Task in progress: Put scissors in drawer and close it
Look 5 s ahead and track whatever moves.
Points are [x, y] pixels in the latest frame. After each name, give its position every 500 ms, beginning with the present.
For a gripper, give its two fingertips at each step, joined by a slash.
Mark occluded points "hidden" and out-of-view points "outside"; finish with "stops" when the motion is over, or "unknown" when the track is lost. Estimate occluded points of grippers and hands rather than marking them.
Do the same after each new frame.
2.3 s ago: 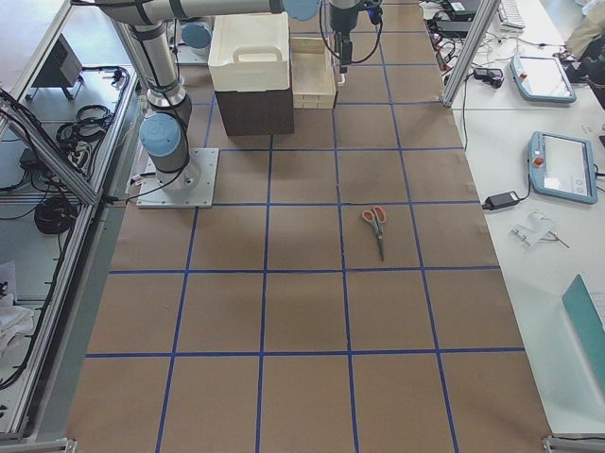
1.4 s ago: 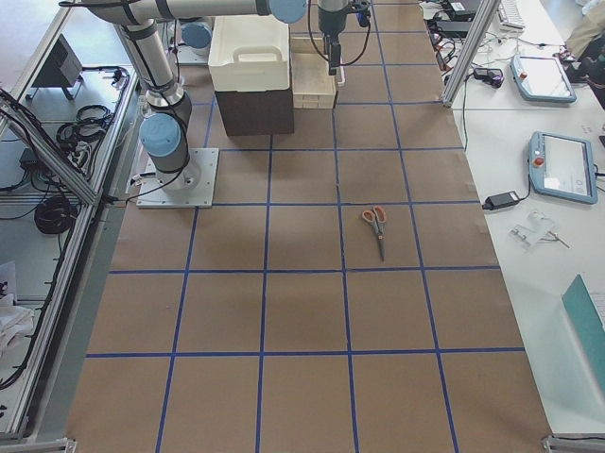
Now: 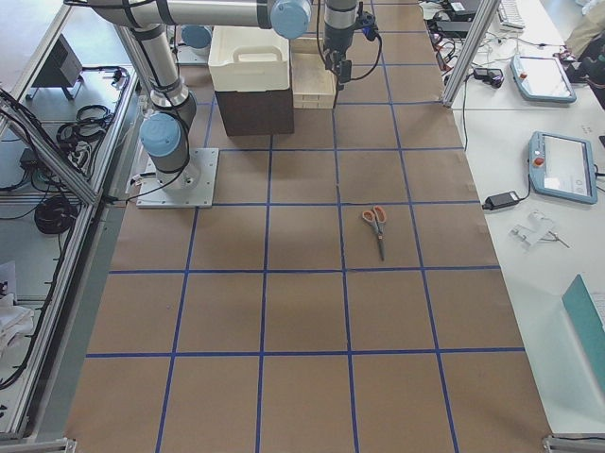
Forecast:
orange-handled scissors: [376, 228] [376, 228] [376, 228] [376, 228] [376, 228] [376, 228] [376, 228] [376, 226] [376, 209] [365, 164] [349, 122]
robot's right gripper: [329, 68]/[339, 87] [325, 118]/[343, 138] [336, 183]/[362, 195] [354, 221]/[381, 223] [362, 231]/[387, 230] [366, 233]/[387, 231] [369, 233]/[387, 232] [373, 232]/[382, 232] [372, 213]/[383, 213] [358, 162]/[369, 161] [338, 103]/[348, 102]

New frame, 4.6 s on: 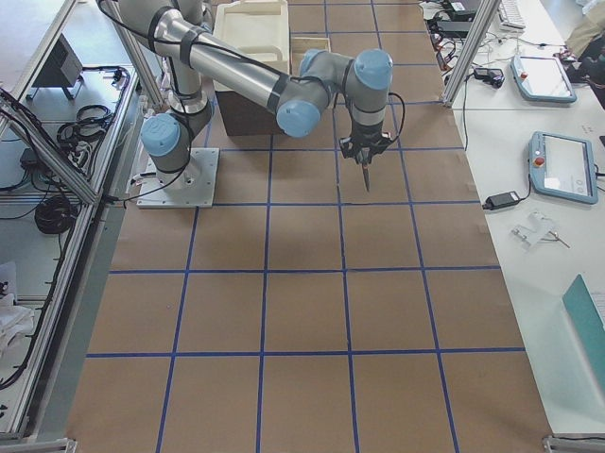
orange-handled scissors: [364, 160] [347, 118] [330, 77] [321, 57] [317, 57] [316, 59] [316, 61] [315, 64] [314, 68] stops
robot's right gripper: [356, 155]/[367, 154] [336, 98]/[346, 97] [322, 69]/[331, 68] [314, 58]/[323, 58] [312, 60]/[320, 60] [311, 63]/[319, 62] [310, 63]/[319, 63] [309, 64]/[320, 65] [312, 61]/[328, 62] [329, 58]/[347, 59] [325, 56]/[343, 64]

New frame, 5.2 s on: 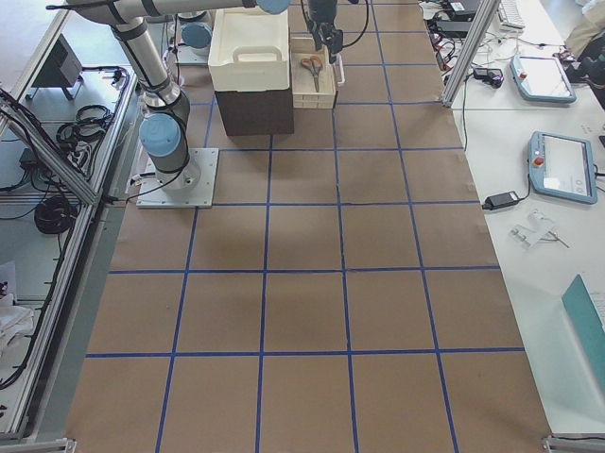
robot's left gripper: outside outside outside outside [358, 14]/[362, 28] [357, 36]/[363, 50] [356, 45]/[362, 60] [351, 50]/[359, 64] [348, 50]/[355, 64] [345, 48]/[352, 63] [342, 47]/[349, 62]

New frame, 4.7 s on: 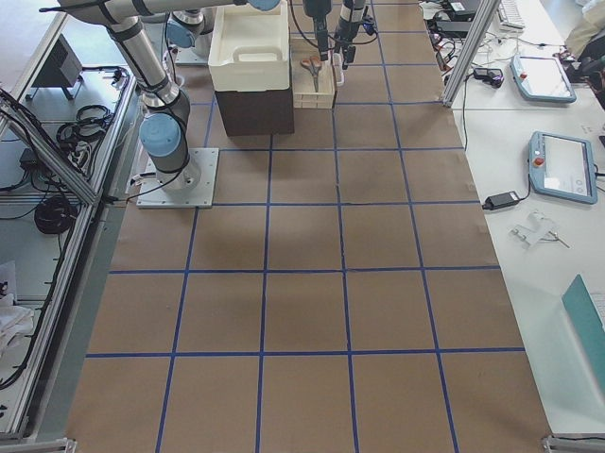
orange-handled scissors: [313, 71] [312, 71] [310, 71] [309, 71] [306, 71] [304, 71] [302, 71] [300, 71] [298, 71] hidden hidden
wooden drawer with white handle: [313, 73] [312, 73] [310, 73] [309, 73] [306, 73] [303, 73] [301, 73] [299, 73] [297, 73] [293, 73] [288, 73]
robot's left gripper: [344, 47]/[351, 62] [340, 46]/[347, 62] [341, 48]/[348, 63] [340, 48]/[347, 63] [336, 45]/[343, 61] [330, 46]/[338, 62] [330, 46]/[338, 62] [332, 45]/[340, 61] [329, 46]/[336, 62] [323, 45]/[330, 61] [319, 44]/[325, 61]

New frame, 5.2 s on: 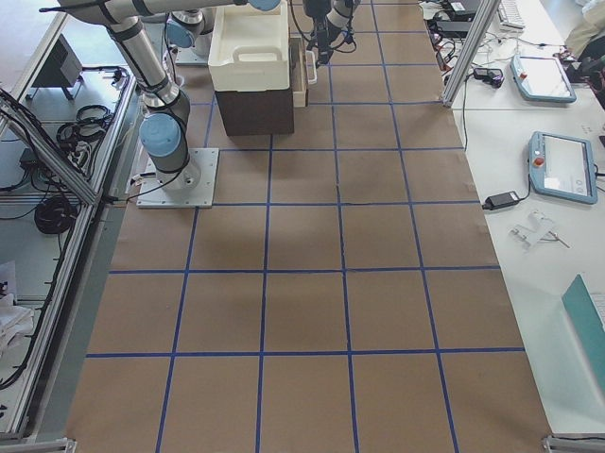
wooden drawer with white handle: [285, 73] [281, 73] [278, 73] stops
robot's left gripper: [316, 44]/[322, 62] [310, 43]/[316, 61] [307, 42]/[313, 61] [306, 43]/[312, 62] [304, 43]/[311, 61] [304, 43]/[310, 62] [304, 43]/[309, 62] [303, 42]/[308, 61] [312, 40]/[319, 58] [327, 29]/[334, 45] [344, 0]/[348, 15]

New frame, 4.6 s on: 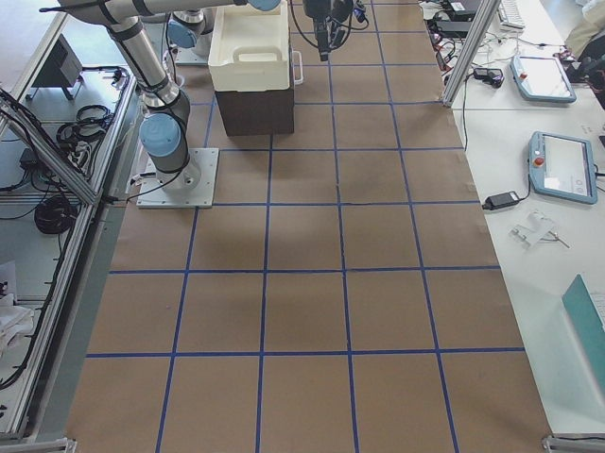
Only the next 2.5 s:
robot's left gripper: [329, 27]/[336, 43] outside/[349, 11] outside outside outside outside

